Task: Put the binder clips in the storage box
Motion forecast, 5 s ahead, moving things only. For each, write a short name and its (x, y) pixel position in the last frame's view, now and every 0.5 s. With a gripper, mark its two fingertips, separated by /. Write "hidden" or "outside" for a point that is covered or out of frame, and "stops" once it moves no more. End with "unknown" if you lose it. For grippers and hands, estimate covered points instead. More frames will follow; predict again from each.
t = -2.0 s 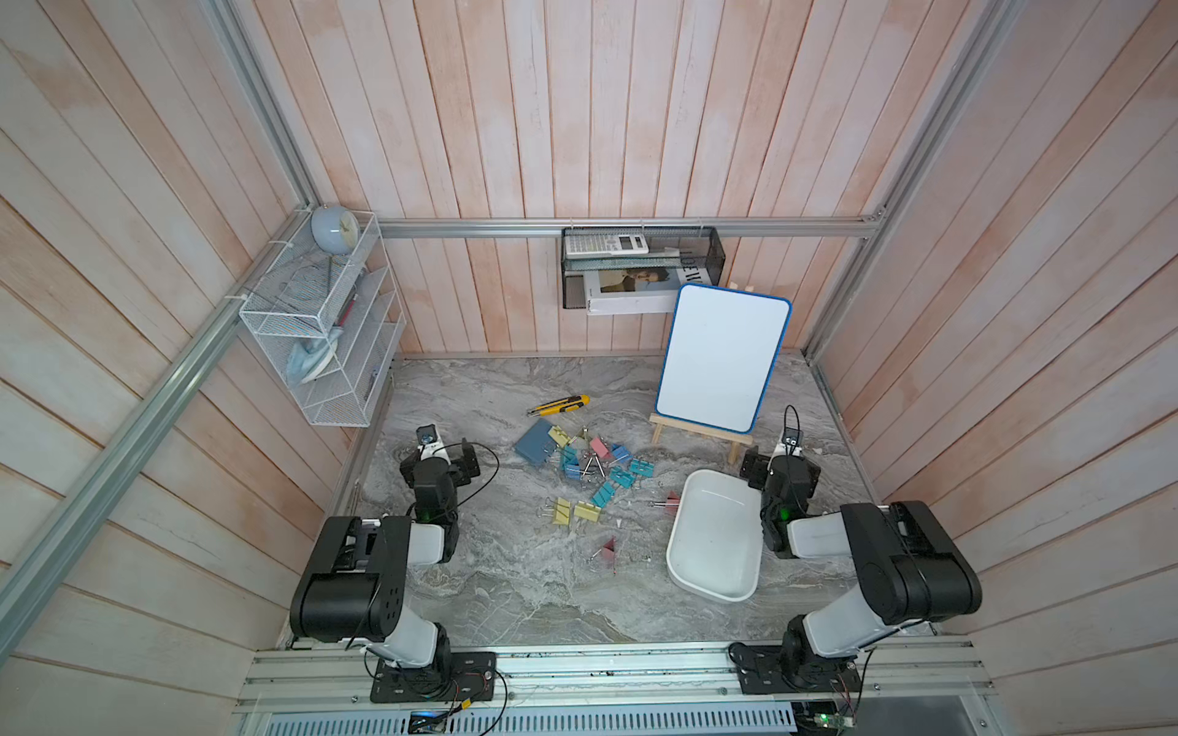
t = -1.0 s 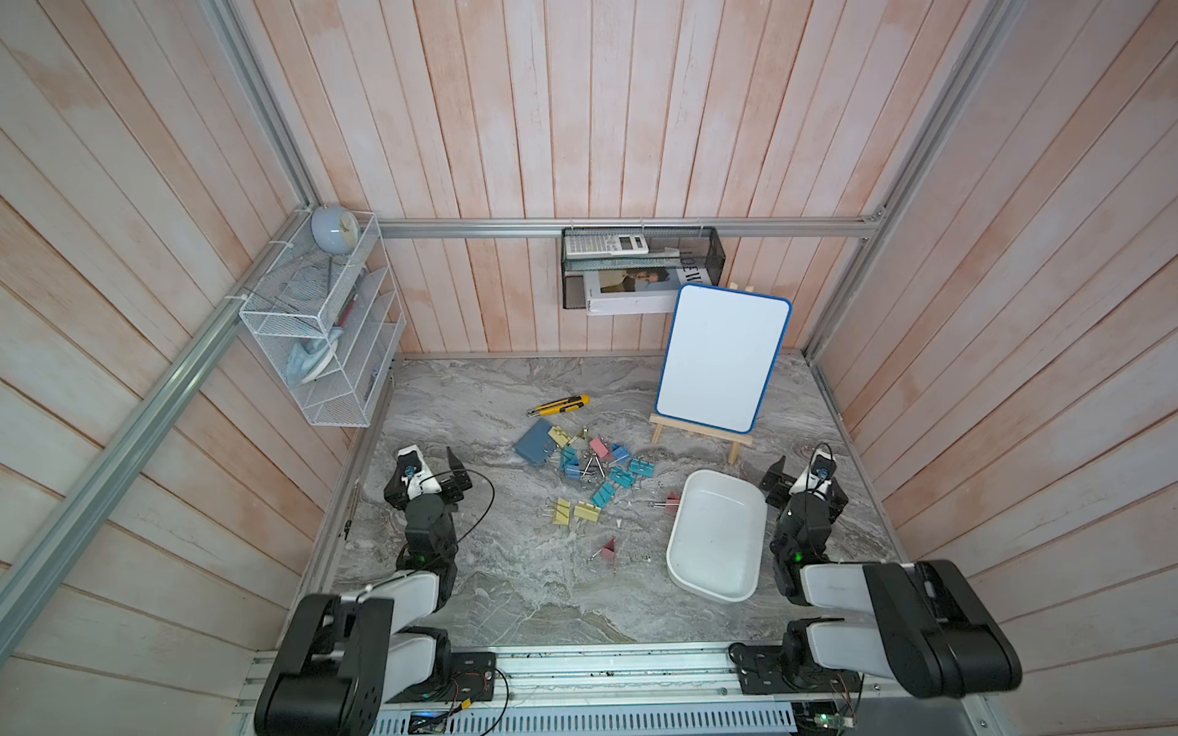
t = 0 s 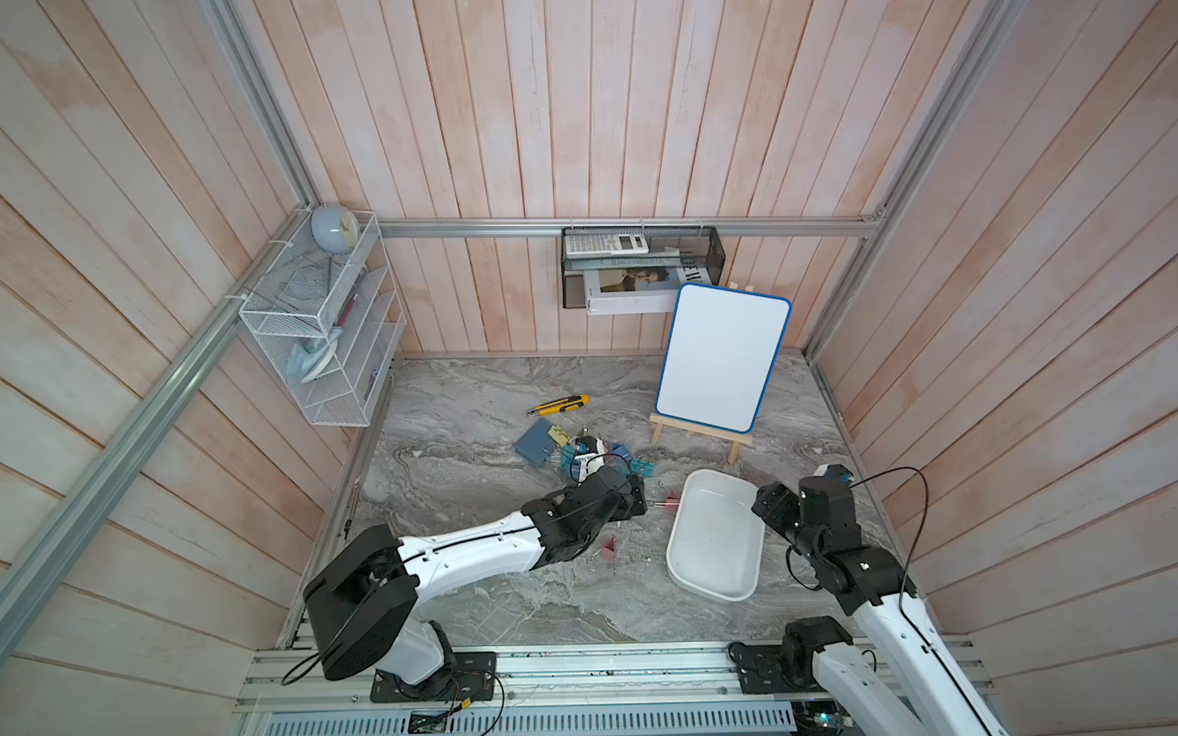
robot's left gripper: (597, 489)/(642, 482) (583, 473)/(629, 470) (577, 471)/(622, 465) (589, 480)/(635, 475) (585, 478)/(632, 482) (579, 468)/(623, 478) (572, 479)/(613, 494) (571, 475)/(612, 489) (567, 477)/(608, 489) (561, 475)/(604, 486) (557, 473)/(600, 482)
robot's right gripper: (760, 491)/(792, 516) (745, 521)/(765, 532) (730, 526)/(752, 542) (768, 479)/(810, 503) (724, 469)/(761, 466) (718, 491)/(744, 465) (720, 499)/(740, 472) (722, 501)/(738, 479) (733, 505)/(746, 491) (739, 512)/(746, 507) (717, 503)/(734, 487)

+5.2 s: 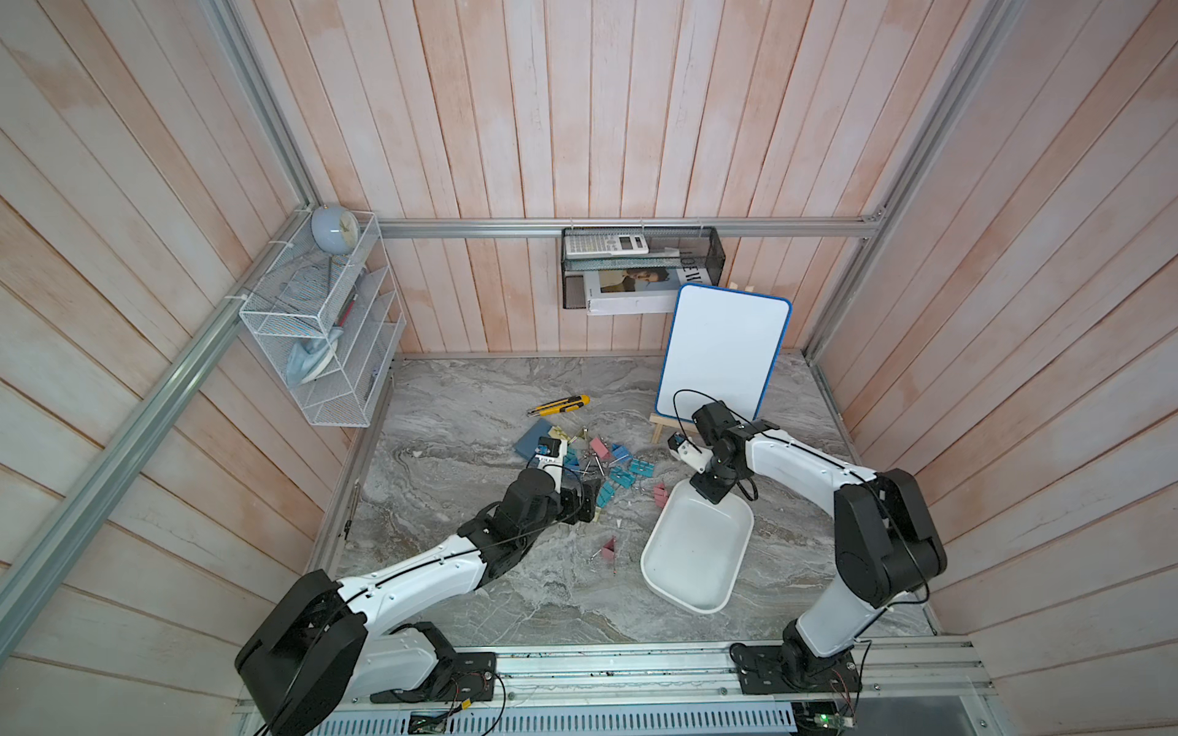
pink binder clip: (661, 495) (658, 489) (657, 488) (657, 488) (657, 489) (658, 492) (658, 494) (657, 491) (652, 461) (650, 516) (646, 542)
robot's right gripper: (701, 496)/(712, 484) (711, 505)/(717, 501) (718, 510)/(731, 505) (689, 466)/(708, 458) (669, 486)/(685, 481) (670, 488)/(691, 482) (647, 487)/(665, 481) (653, 481)/(659, 479) (655, 459)/(661, 458) (648, 537)/(654, 536) (639, 545)/(650, 545)

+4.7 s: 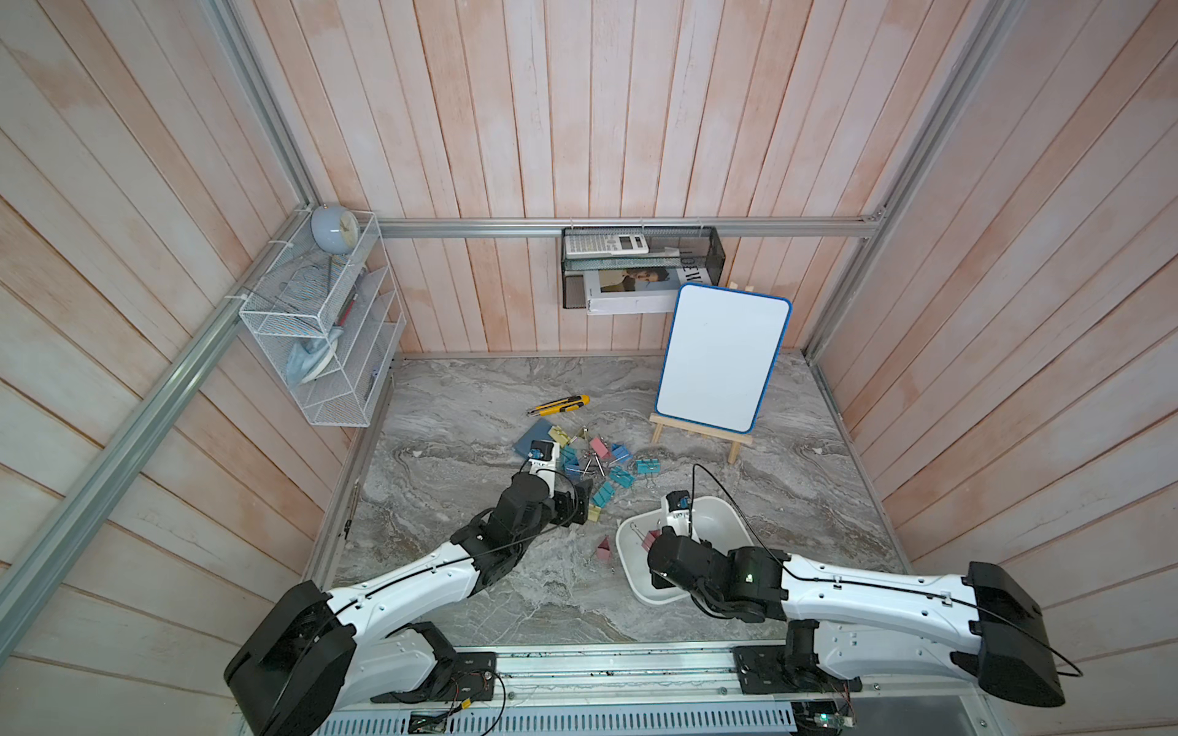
pink binder clip: (604, 548) (604, 548) (604, 548) (604, 548) (604, 548) (604, 548) (604, 526) (644, 534) (631, 541) stops
robot's left gripper: (547, 473)/(591, 483) (547, 473)/(591, 483) (547, 474)/(590, 484) (560, 532)/(589, 545) (573, 540)/(594, 552) (580, 558)/(591, 564) (585, 549)/(586, 550) (626, 544)/(628, 545) (610, 553)/(619, 557) (587, 486)/(614, 493) (512, 472)/(550, 460)
robot's right gripper: (653, 546)/(659, 545) (634, 546)/(653, 547) (637, 519)/(670, 517) (686, 502)/(719, 508) (674, 507)/(706, 512) (672, 506)/(705, 511) (688, 495)/(720, 507) (693, 502)/(723, 515) (693, 516)/(723, 527) (679, 496)/(711, 504) (658, 452)/(679, 470)

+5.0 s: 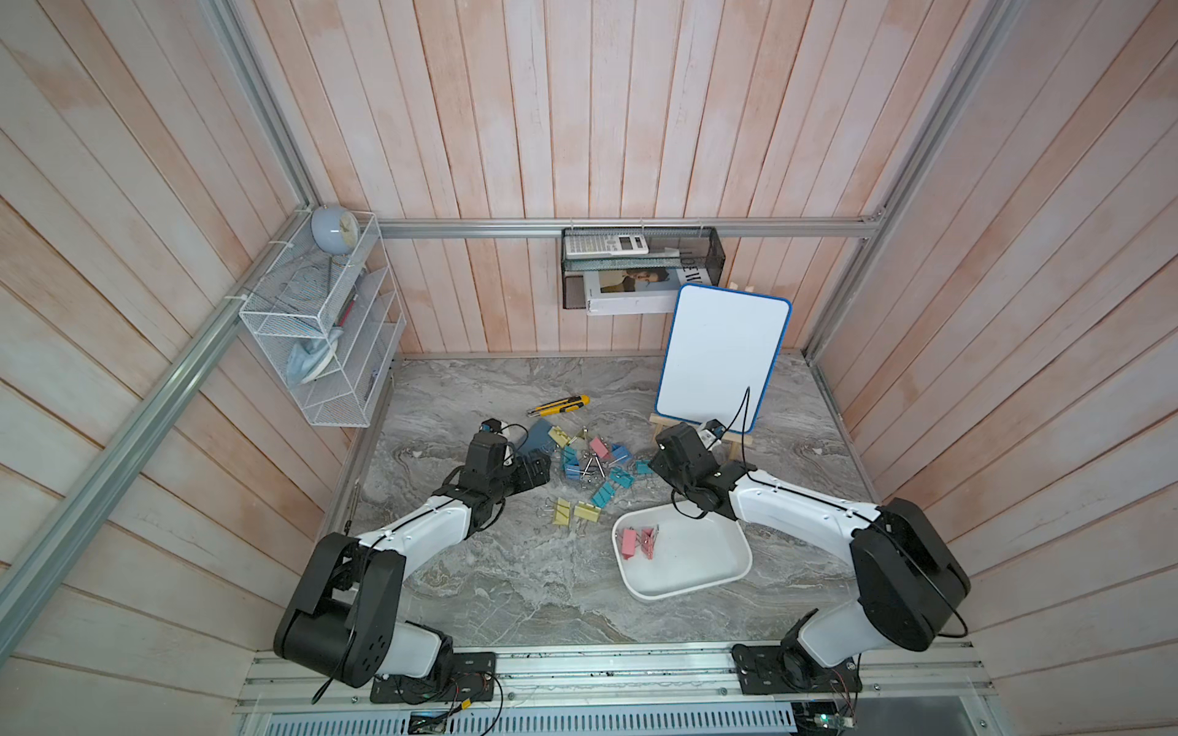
teal binder clip: (646, 467) (645, 467) (645, 466) (644, 466) (644, 466) (644, 466) (646, 464) (675, 454) (659, 507) (642, 560) (637, 570)
robot's left gripper: (512, 472)/(550, 460) (511, 467)/(548, 457) (515, 465)/(553, 456) (514, 464)/(552, 455) (514, 464)/(552, 456) (513, 464)/(552, 455) (514, 464)/(552, 456) (550, 463)/(589, 470) (543, 463)/(586, 471) (536, 457)/(580, 465) (533, 458)/(578, 465)
robot's right gripper: (658, 452)/(679, 470) (652, 456)/(662, 467) (651, 455)/(653, 458) (647, 449)/(660, 467) (640, 460)/(648, 476) (642, 457)/(650, 470) (647, 454)/(647, 456) (681, 459)/(683, 459) (666, 565)/(668, 565) (642, 566)/(644, 566) (643, 558)/(656, 557)

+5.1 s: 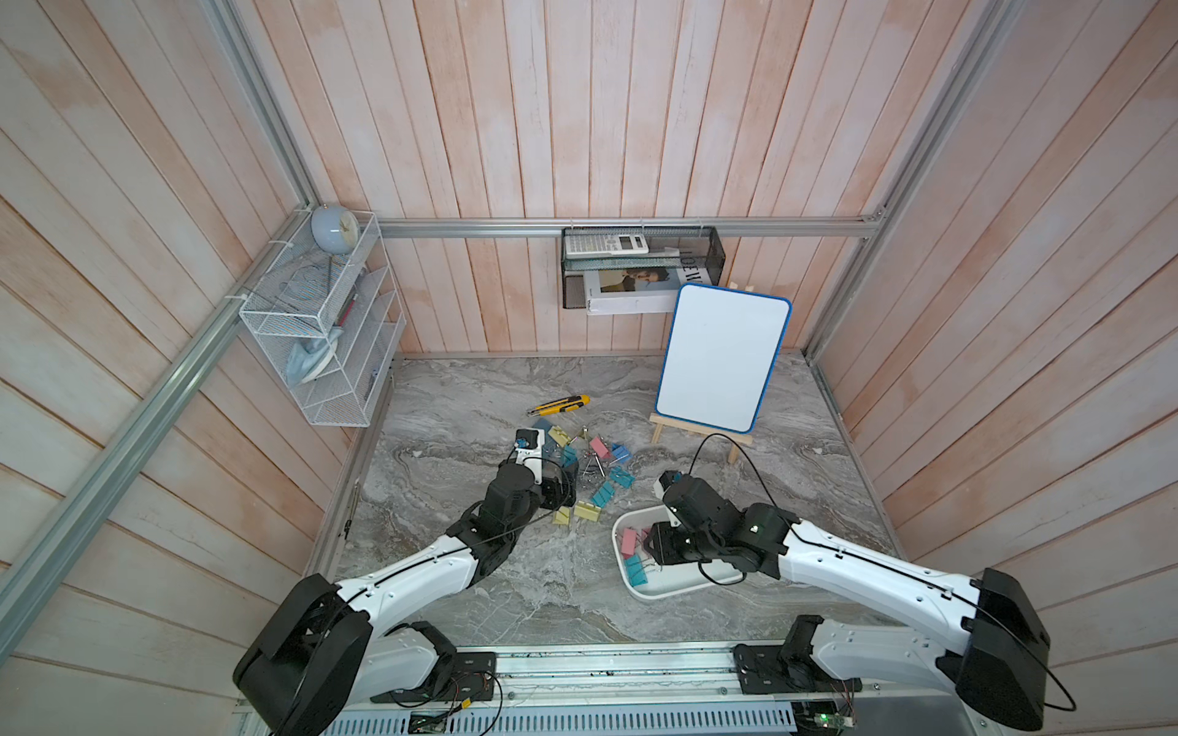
teal binder clip: (622, 478) hidden hidden hidden hidden (646, 454) (656, 483) (672, 530) stops
robot's left gripper: (533, 458)/(577, 465) (529, 457)/(574, 463) (525, 461)/(570, 465) (524, 460)/(569, 464) (522, 460)/(568, 463) (522, 460)/(568, 463) (520, 458)/(565, 461) (520, 459)/(565, 461) (521, 459)/(566, 462) (519, 459)/(564, 461) (501, 460)/(543, 453)
robot's right gripper: (644, 544)/(658, 543) (615, 467)/(630, 463) (608, 484)/(622, 471) (614, 483)/(624, 472) (620, 470)/(621, 468) (647, 460)/(650, 458) (685, 492)/(688, 492) (692, 538)/(694, 539) (682, 533)/(687, 534) (668, 501)/(682, 503) (603, 460)/(619, 460)

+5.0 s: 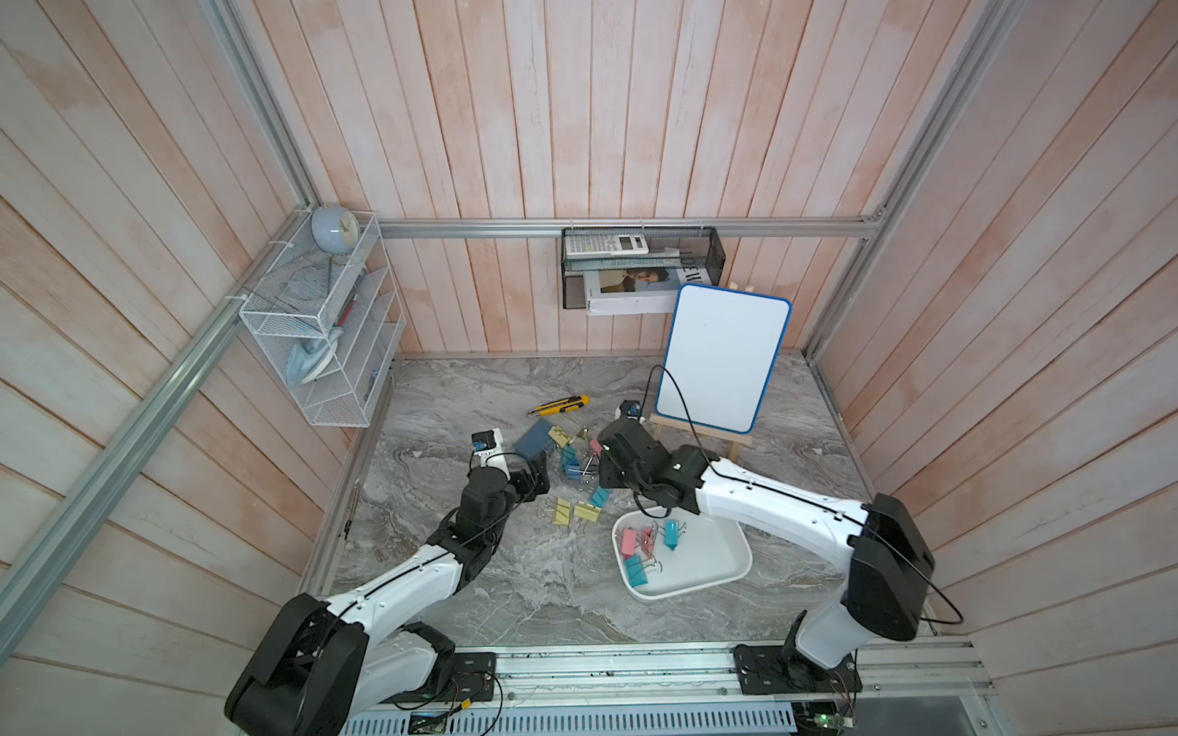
teal binder clip: (600, 495) (600, 495) (600, 495) hidden hidden (667, 516) (678, 553) (669, 562) stops
robot's left gripper: (501, 460)/(543, 453) (494, 464)/(532, 451) (495, 464)/(532, 451) (497, 464)/(534, 451) (499, 463)/(536, 451) (502, 464)/(538, 452) (502, 463)/(538, 451) (501, 463)/(537, 451) (502, 463)/(537, 451) (501, 464)/(537, 451) (482, 469)/(516, 449)
robot's right gripper: (603, 460)/(619, 460) (576, 466)/(593, 464) (590, 477)/(594, 476) (598, 475)/(601, 475) (634, 468)/(637, 468) (693, 513)/(696, 513) (695, 549)/(698, 549) (677, 552)/(685, 552) (670, 525)/(686, 526) (615, 467)/(632, 467) (548, 498)/(562, 495)

